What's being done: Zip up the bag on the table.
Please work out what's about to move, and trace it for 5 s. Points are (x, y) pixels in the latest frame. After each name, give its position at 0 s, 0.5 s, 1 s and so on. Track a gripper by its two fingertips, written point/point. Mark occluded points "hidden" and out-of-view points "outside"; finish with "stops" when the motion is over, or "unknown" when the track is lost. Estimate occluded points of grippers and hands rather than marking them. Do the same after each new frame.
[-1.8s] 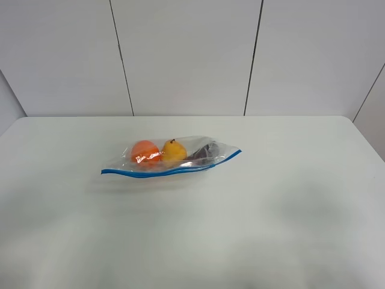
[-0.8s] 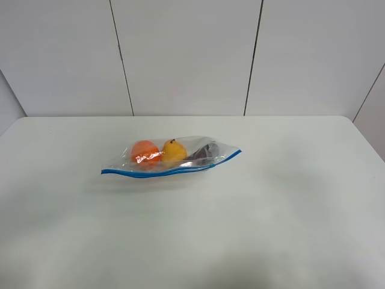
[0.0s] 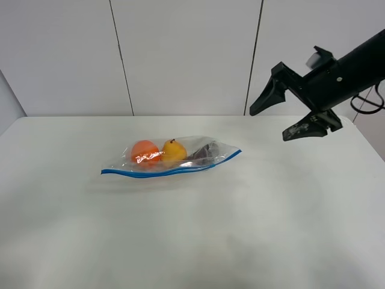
right gripper: (250, 114)/(283, 139) (233, 132)/(260, 158) (224, 150)/(245, 174) (225, 150)/(244, 172) (225, 151)/(243, 171) (228, 152)/(241, 167) (229, 153)/(238, 163) (228, 152)/(235, 161) (230, 154)/(233, 158) stops

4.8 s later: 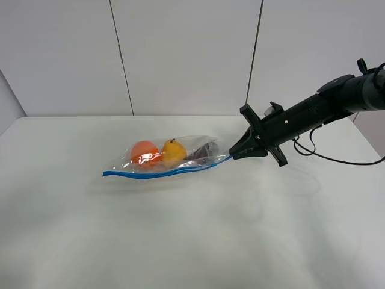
left gripper: outside outside outside outside outside outside outside (55, 85)/(71, 139) (136, 92)/(146, 150) (197, 113)/(201, 163) (214, 134)/(217, 170)
right gripper: (230, 154)/(233, 158) (230, 154)/(233, 157) (230, 152)/(232, 155) (226, 148)/(228, 152) (223, 144)/(225, 148) stops

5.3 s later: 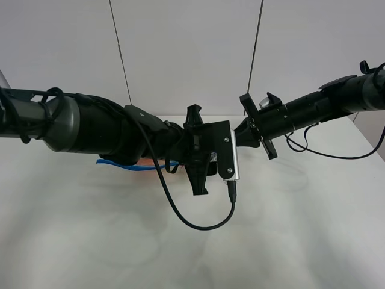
clear zip bag of fruit with blue zipper: (167, 153) (167, 154) (168, 157) (168, 158) (169, 154) (172, 148) (176, 143) stops
left gripper: (213, 143)/(215, 170) (209, 150)/(211, 163) (207, 157)/(209, 167) (206, 158)/(207, 163) (196, 152)/(197, 155) (173, 143)/(173, 147) (147, 135)/(147, 138) (125, 130)/(126, 133) (120, 125)/(121, 139) (121, 119)/(118, 137) (120, 112)/(108, 126)

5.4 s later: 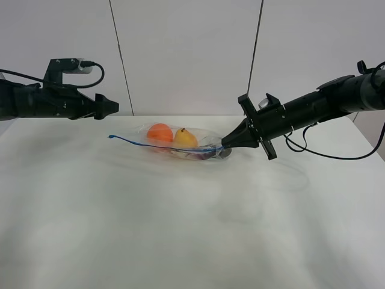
clear zip bag of fruit with blue zipper: (177, 143) (177, 143) (177, 143) (177, 143) (177, 143) (177, 143) (177, 143) (177, 144) (178, 145) (183, 145) (185, 145)
left gripper: (119, 107)/(101, 117) (112, 113)/(86, 118) (67, 143)/(28, 144) (34, 187)/(13, 189) (7, 225)/(0, 226) outside outside outside outside outside outside
right gripper: (221, 143)/(224, 147) (221, 143)/(224, 147) (221, 143)/(224, 147) (221, 143)/(224, 147) (221, 143)/(224, 147) (221, 143)/(224, 147) (221, 144)/(224, 147) (222, 145)/(228, 153) (233, 149)/(257, 165) (280, 138)/(318, 143) (307, 136)/(349, 139)

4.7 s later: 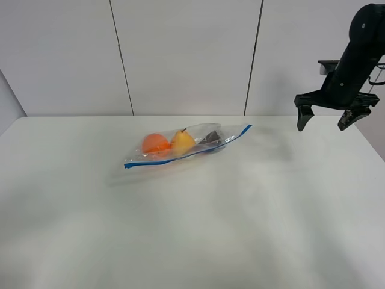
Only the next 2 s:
right gripper: (300, 131)/(341, 130) (310, 140)/(354, 144) (312, 152)/(361, 157) (337, 209)/(384, 211) (365, 244)/(384, 247)

